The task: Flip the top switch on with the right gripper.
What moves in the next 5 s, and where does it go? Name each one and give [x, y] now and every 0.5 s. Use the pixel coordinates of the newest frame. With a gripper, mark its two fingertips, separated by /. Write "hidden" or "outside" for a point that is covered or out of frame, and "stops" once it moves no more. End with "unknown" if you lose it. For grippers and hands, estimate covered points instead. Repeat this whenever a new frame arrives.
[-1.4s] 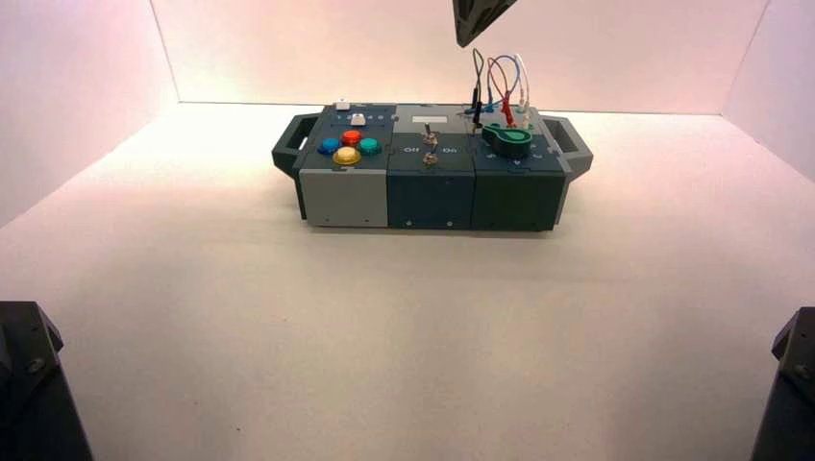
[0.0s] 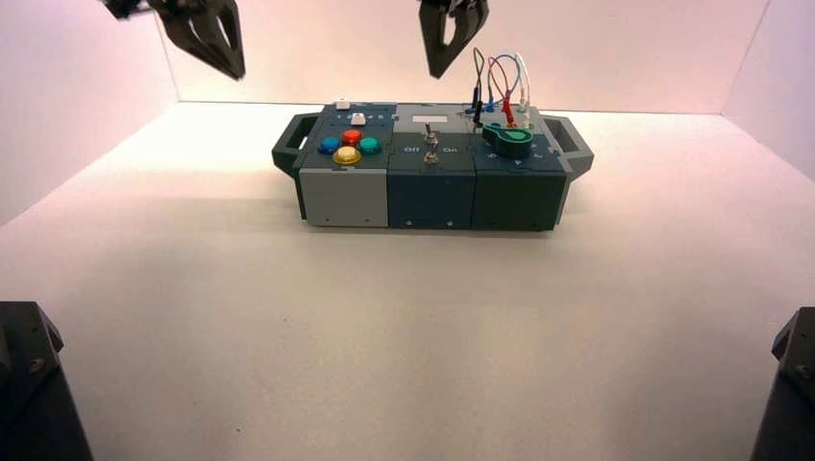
robot's left gripper: [228, 64]/[228, 64] [278, 116]/[278, 116] [302, 134]/[302, 134] [309, 136]/[309, 136] [310, 140]/[310, 140] [310, 141]/[310, 141] [311, 142]/[311, 142] [311, 142]/[311, 142] [311, 143]/[311, 143] [310, 133]/[310, 133] [305, 124]/[306, 124]
robot's right gripper: [437, 65]/[437, 64] [433, 81]/[433, 81] [430, 77]/[430, 77] [420, 92]/[420, 92] [413, 115]/[413, 115] [414, 113]/[414, 113] [418, 124]/[418, 123] [428, 121]/[428, 121] [431, 121]/[432, 120] [435, 100]/[435, 100] [451, 89]/[451, 89]

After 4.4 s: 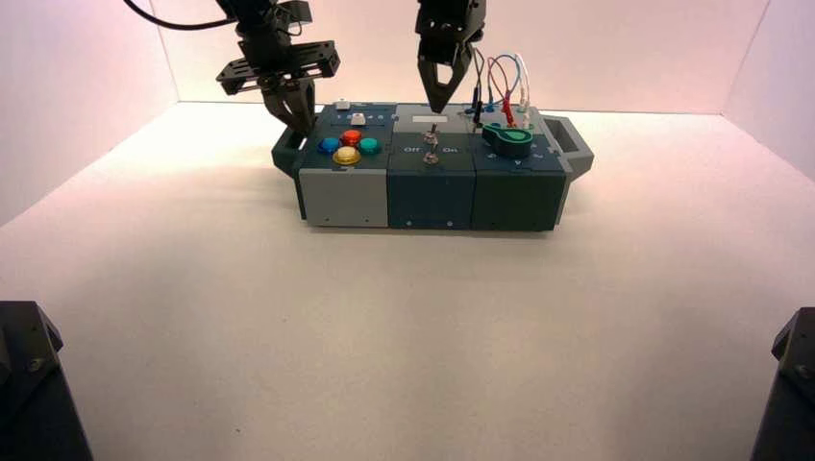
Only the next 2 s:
robot's left gripper: [310, 136]/[310, 136] [306, 130]/[306, 130] [307, 79]/[307, 79] [300, 58]/[300, 58] [299, 50]/[300, 50]
robot's right gripper: [436, 104]/[436, 103] [447, 88]/[447, 87] [467, 93]/[468, 92] [499, 83]/[500, 83] [500, 89]/[500, 89]

